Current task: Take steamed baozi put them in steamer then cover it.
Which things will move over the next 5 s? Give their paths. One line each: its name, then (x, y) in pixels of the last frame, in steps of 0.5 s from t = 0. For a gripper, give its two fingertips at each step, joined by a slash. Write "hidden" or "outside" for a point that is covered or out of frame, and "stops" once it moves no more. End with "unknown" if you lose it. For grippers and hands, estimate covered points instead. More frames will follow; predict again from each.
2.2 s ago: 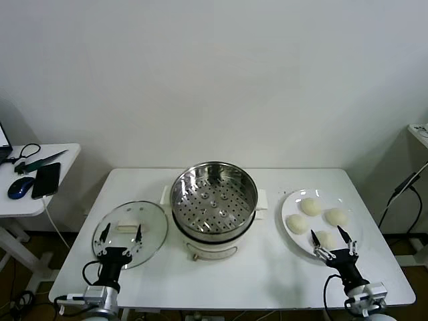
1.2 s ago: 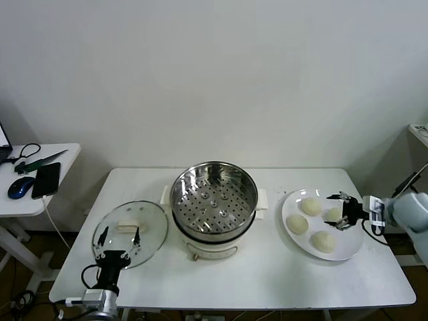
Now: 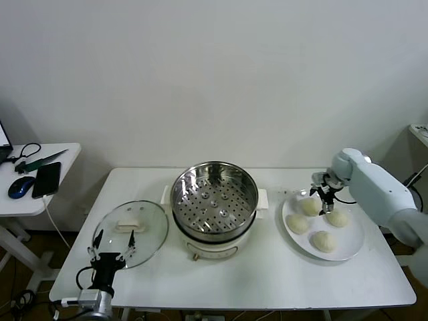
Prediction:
white baozi: (310, 207) (310, 207) (295, 187) (279, 167) (260, 151) (226, 168) (213, 183) (213, 188) stops
robot's left gripper: (103, 230)/(132, 231) (102, 232)/(132, 232) (101, 233)/(131, 233) (101, 236)/(131, 236) (101, 237)/(131, 237) (101, 235)/(131, 236) (101, 237)/(131, 238) (102, 238)/(132, 239) stops
robot's right gripper: (311, 197)/(319, 217) (310, 200)/(318, 216) (310, 189)/(319, 206) (284, 149)/(299, 163) (236, 149)/(257, 157) (206, 173)/(228, 174) (202, 187)/(223, 186) (202, 184)/(226, 183) (219, 163)/(243, 170) (281, 167)/(294, 189) (305, 206)/(313, 229)

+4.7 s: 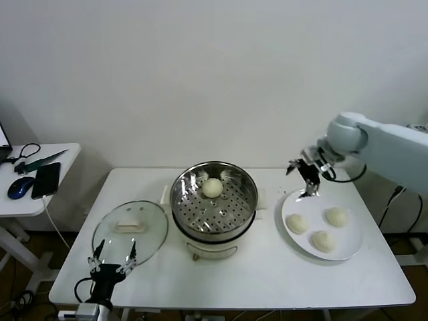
white baozi: (298, 223) (298, 223) (298, 223) (298, 223) (298, 217) (271, 196) (236, 173) (204, 179) (192, 199) (192, 207) (192, 208)
robot's left gripper: (104, 240)/(134, 241) (104, 241)/(134, 242) (103, 243)/(133, 244) (103, 244)/(133, 245) (103, 244)/(133, 245) (107, 245)/(137, 246) (115, 244)/(145, 246) (114, 243)/(144, 245) (113, 242)/(142, 244) stops
robot's right gripper: (296, 187)/(306, 211) (307, 213)/(314, 236) (300, 214)/(305, 236) (298, 216)/(303, 234) (299, 208)/(303, 225) (280, 162)/(283, 180) (232, 154)/(234, 174) (202, 177)/(204, 196) (194, 194)/(197, 214) (196, 195)/(200, 219) (214, 179)/(219, 202)

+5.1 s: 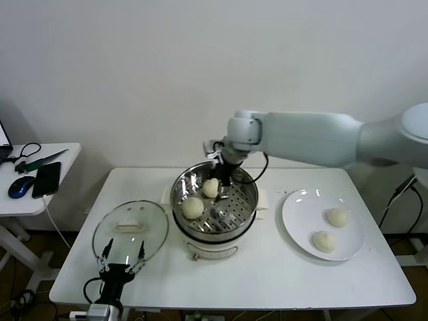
white baozi: (324, 241) (324, 241) (324, 241) (324, 241) (324, 241) (325, 241) (326, 235) (315, 189) (272, 171) (232, 195) (218, 217)
robot's left gripper: (112, 239)/(142, 241) (107, 240)/(138, 242) (105, 244)/(136, 245) (104, 249)/(135, 250) (104, 250)/(134, 251) (103, 251)/(134, 252) (103, 251)/(134, 252) (107, 253)/(138, 254) stops
robot's right gripper: (222, 174)/(229, 197) (281, 177)/(289, 201) (318, 209)/(327, 233) (329, 229)/(339, 254) (325, 230)/(334, 253) (323, 231)/(332, 252) (322, 221)/(333, 241) (302, 175)/(320, 189) (252, 169)/(275, 177) (218, 199)/(242, 200) (205, 218)/(230, 217)

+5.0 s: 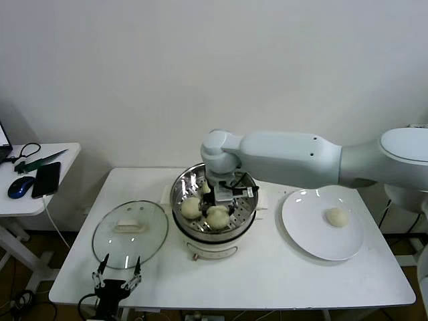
white baozi: (337, 217) (337, 217) (337, 217) (337, 217) (337, 217) (337, 217) (337, 217) (337, 216) (329, 198) (304, 186) (271, 186)
robot's left gripper: (109, 254)/(139, 256) (109, 254)/(139, 256) (109, 253)/(140, 255) (113, 251)/(143, 254) (109, 254)/(140, 257) (108, 254)/(138, 257) (106, 256)/(137, 259) (106, 257)/(137, 260) (109, 257)/(139, 260) (119, 260)/(149, 264) (127, 257)/(156, 263)
robot's right gripper: (205, 218)/(230, 217) (204, 217)/(231, 215) (224, 174)/(249, 184) (289, 168)/(303, 190) (332, 192)/(343, 214) (341, 204)/(350, 226) (336, 207)/(344, 229) (336, 209)/(343, 227) (331, 192)/(336, 210) (294, 157)/(297, 176) (258, 164)/(261, 184)

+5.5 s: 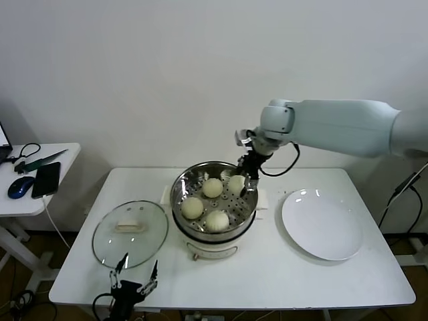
white baozi: (238, 185) (236, 194) (233, 200) stops
robot's left gripper: (128, 254)/(157, 260) (126, 253)/(155, 259) (126, 252)/(155, 258) (125, 252)/(154, 258) (123, 249)/(152, 254) (118, 243)/(147, 248) (107, 234)/(135, 242) (113, 219)/(127, 237) (128, 218)/(132, 236) (132, 212)/(133, 228) (129, 206)/(131, 222)
robot's right gripper: (237, 179)/(242, 199) (235, 188)/(240, 207) (234, 190)/(240, 211) (238, 181)/(244, 204) (241, 161)/(242, 185) (258, 146)/(247, 168) (289, 158)/(271, 174) (318, 187)/(295, 197) (328, 211)/(305, 219) (329, 221)/(306, 229) (328, 224)/(305, 232)

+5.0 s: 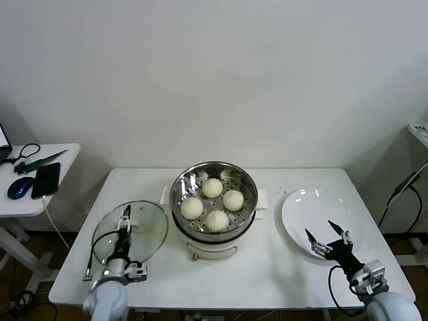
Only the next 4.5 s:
glass lid with white handle: (130, 235) (131, 234) (129, 233) (121, 227) (110, 216) (110, 205) (152, 194) (194, 188) (216, 190) (219, 195)
robot's left gripper: (129, 206)/(131, 222) (129, 204)/(131, 218) (132, 210)/(133, 214) (125, 208)/(126, 210) (108, 199)/(109, 201) (104, 179)/(105, 180) (151, 168)/(151, 170) (199, 161)/(199, 163) (220, 165)/(220, 167) (218, 169)/(218, 170)
robot's right gripper: (328, 224)/(305, 232) (327, 225)/(304, 234) (328, 227)/(305, 235) (327, 225)/(303, 234) (328, 223)/(305, 232) (326, 219)/(304, 229) (324, 215)/(302, 224) (327, 216)/(305, 225) stops

